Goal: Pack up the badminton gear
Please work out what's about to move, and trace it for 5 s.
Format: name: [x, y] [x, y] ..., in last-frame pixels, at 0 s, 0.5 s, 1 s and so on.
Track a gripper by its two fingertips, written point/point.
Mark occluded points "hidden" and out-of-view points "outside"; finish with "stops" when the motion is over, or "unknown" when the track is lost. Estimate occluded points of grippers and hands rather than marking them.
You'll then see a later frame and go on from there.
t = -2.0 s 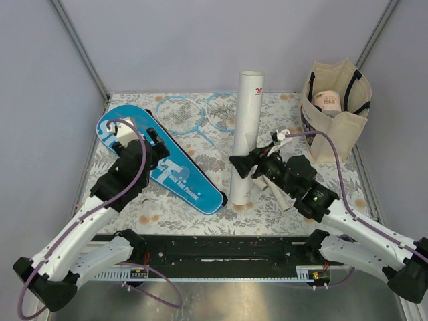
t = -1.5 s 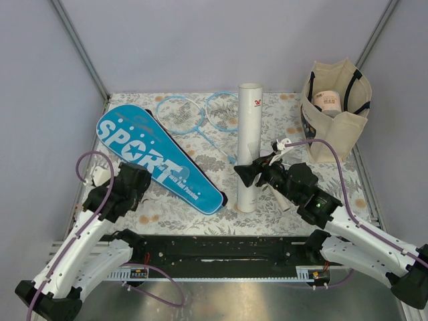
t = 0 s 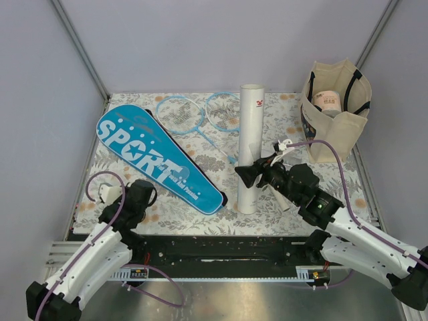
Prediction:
white shuttlecock tube: [250, 149] [242, 157] [236, 170] [236, 173] [236, 173] [236, 173] [235, 173] [231, 172] [227, 172] stops
white shuttlecock: hidden [143, 150] [163, 150] [176, 164] [180, 162] [183, 162] [184, 162] [188, 164] hidden hidden hidden
robot's left gripper: [143, 191]/[143, 191] [141, 147]/[141, 147] [165, 157]/[165, 157] [177, 170]/[177, 170] [178, 167]/[178, 167] [178, 166]/[178, 166] [181, 165]/[181, 165] [190, 168]/[190, 168] [194, 169]/[194, 169] [176, 156]/[188, 164] [152, 148]/[171, 152]
robot's right gripper: [236, 167]/[249, 161] [241, 177]/[252, 162] [256, 179]/[261, 162] [254, 181]/[258, 164] [254, 182]/[259, 164] [255, 183]/[260, 166] [253, 184]/[258, 167] [244, 184]/[249, 165] [237, 183]/[241, 165] stops

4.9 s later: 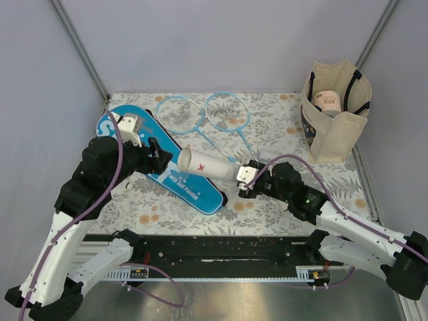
white shuttlecock: [122, 183] [122, 183] [122, 183] [122, 183] [122, 183] [124, 167] [141, 139] [164, 129] [179, 136] hidden hidden
robot's left gripper: [153, 149]/[172, 153] [122, 148]/[142, 143] [108, 166]/[124, 160] [113, 170]/[126, 164] [122, 175]/[123, 175] [121, 159]/[121, 159] [139, 125]/[139, 125] [164, 121]/[164, 121] [178, 133]/[178, 133] [184, 142]/[184, 142] [185, 149]/[186, 149]
robot's right gripper: [237, 183]/[243, 166] [239, 184]/[246, 166] [237, 189]/[242, 170] [236, 190]/[242, 170] [237, 190]/[242, 170] [237, 192]/[242, 173] [242, 196]/[248, 179] [239, 192]/[246, 176] [235, 188]/[242, 171] [232, 187]/[238, 170] [229, 188]/[234, 171]

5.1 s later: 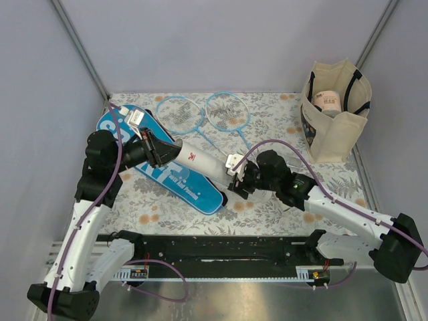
white shuttlecock tube: [219, 171] [223, 171] [228, 169] [243, 163] [246, 164] [245, 165] [243, 165] [240, 170] [237, 172] [234, 174] [231, 173]
clear round tube lid: [180, 173] [180, 173] [180, 173] [180, 173] [180, 173] [180, 172] [181, 171] [186, 161] [187, 156] [188, 152] [188, 158]
robot's left gripper: [183, 149]/[185, 150] [168, 139]/[180, 145] [156, 134]/[172, 137] [162, 158]/[171, 156] [169, 165]/[174, 164] [171, 172]/[174, 171] [174, 172]/[174, 172] [178, 162]/[178, 162] [179, 142]/[179, 142] [181, 146]/[181, 146] [182, 160]/[182, 160]
robot's right gripper: [228, 188]/[233, 171] [227, 184]/[233, 167] [235, 188]/[243, 172] [248, 183]/[258, 166] [250, 184]/[260, 167] [250, 185]/[260, 168] [249, 185]/[259, 169] [247, 190]/[256, 173] [246, 203]/[252, 185] [246, 190]/[253, 173] [244, 182]/[251, 165]

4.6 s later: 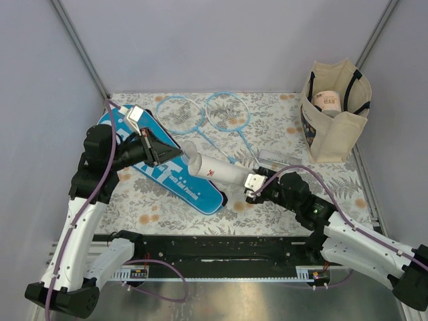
white shuttlecock tube: [233, 175] [231, 172] [230, 172] [229, 172] [228, 173] [226, 176] [225, 178] [228, 173] [224, 159] [212, 155] [203, 164]
clear round tube lid: [189, 151] [188, 160] [188, 164] [188, 166] [187, 167] [187, 169] [187, 170] [191, 153] [199, 116] [197, 95] [188, 101]
robot's left gripper: [182, 150]/[182, 150] [182, 161]/[182, 161] [184, 161]/[184, 161] [185, 166]/[185, 166] [181, 167]/[186, 167] [182, 168]/[189, 169] [185, 168]/[191, 168] [176, 160]/[187, 161] [147, 139]/[169, 142] [180, 143]/[196, 149] [201, 144]/[209, 150]
robot's right gripper: [246, 187]/[253, 170] [245, 182]/[251, 165] [247, 182]/[252, 165] [247, 181]/[253, 165] [246, 182]/[252, 166] [244, 187]/[248, 171] [246, 190]/[250, 174] [243, 193]/[248, 177] [229, 180]/[240, 168] [202, 176]/[211, 167] [196, 185]/[202, 178]

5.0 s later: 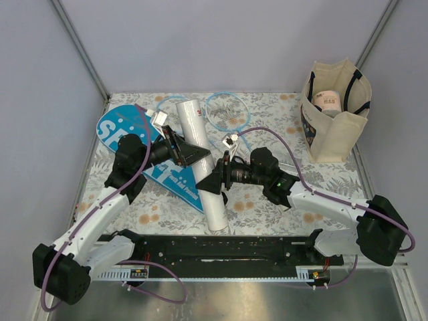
white shuttlecock tube: [203, 165] [195, 165] [152, 168] [131, 179] [127, 186] stops
clear round tube lid: [187, 102] [174, 106] hidden hidden hidden hidden [86, 168] stops
robot's left gripper: [202, 144]/[210, 150] [193, 147]/[202, 147] [124, 152]/[136, 141] [106, 175]/[116, 162] [104, 188]/[118, 173] [96, 175]/[111, 158] [134, 153]/[153, 143] [148, 169]/[168, 162] [142, 168]/[161, 158] [154, 172]/[172, 163] [155, 174]/[173, 165]
robot's right gripper: [196, 186]/[202, 178] [200, 184]/[209, 175] [224, 174]/[239, 172] [242, 174]/[262, 173] [244, 177]/[264, 174] [243, 178]/[263, 176] [240, 184]/[254, 183] [218, 186]/[228, 185] [206, 184]/[215, 182] [206, 188]/[210, 187] [200, 185]/[207, 183]

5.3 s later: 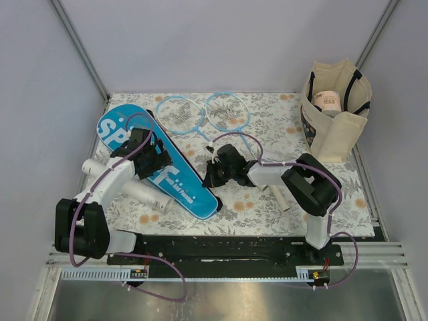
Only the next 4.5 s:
clear round tube lid: [86, 168] [86, 168] [86, 168] [86, 168] [86, 168] [86, 168] [86, 168] [86, 168] [93, 161] [98, 156]
blue SPORT racket cover: [155, 159] [157, 157] [158, 159] [159, 160] [160, 160] [163, 161] [166, 161] stops
robot's left gripper: [153, 173]/[171, 164] [160, 162]/[176, 152] [167, 164]/[182, 156] [178, 160]/[183, 158] [181, 158]/[181, 158] [182, 158]/[182, 158] [185, 159]/[185, 159] [184, 161]/[184, 161] [180, 164]/[180, 164] [180, 162]/[180, 162]
robot's right gripper: [204, 185]/[204, 185] [203, 179]/[203, 179] [205, 184]/[205, 184] [205, 185]/[205, 185] [208, 182]/[215, 179] [220, 165]/[231, 161] [202, 169]/[210, 168] [196, 178]/[196, 178] [197, 177]/[203, 177] [214, 155]/[224, 152]

